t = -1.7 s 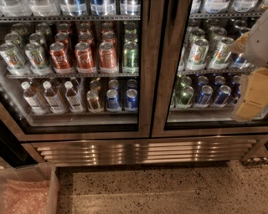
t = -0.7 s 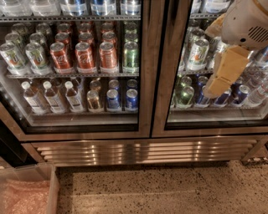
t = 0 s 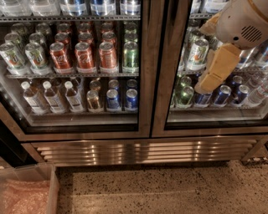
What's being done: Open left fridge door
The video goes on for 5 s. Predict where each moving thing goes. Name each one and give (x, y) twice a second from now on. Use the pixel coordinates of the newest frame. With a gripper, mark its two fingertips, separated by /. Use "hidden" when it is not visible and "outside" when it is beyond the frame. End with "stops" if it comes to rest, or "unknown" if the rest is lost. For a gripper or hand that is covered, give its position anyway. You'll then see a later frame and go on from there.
robot gripper: (198, 90)/(200, 30) (182, 77)/(186, 21) (171, 71)/(177, 18) (164, 68)/(170, 16) (156, 64)/(163, 13) (147, 59)/(157, 10) (144, 58)/(155, 8) (144, 58)/(155, 9) (145, 59)/(156, 9) (146, 59)/(156, 9) (144, 51)/(154, 13)

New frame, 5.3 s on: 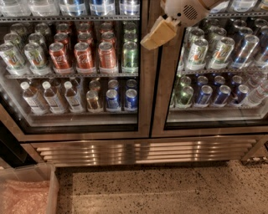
robot gripper: (142, 43)/(152, 16) (145, 33)/(149, 24) (146, 32)/(149, 25) (146, 31)/(149, 25) (148, 30)/(151, 24) stops

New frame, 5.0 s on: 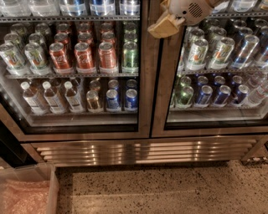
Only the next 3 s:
robot gripper: (149, 30)/(152, 23) (149, 31)/(151, 24) (149, 31)/(151, 24) (148, 31)/(150, 24) (152, 41)/(153, 24) (158, 57)/(157, 24) (165, 72)/(162, 25)

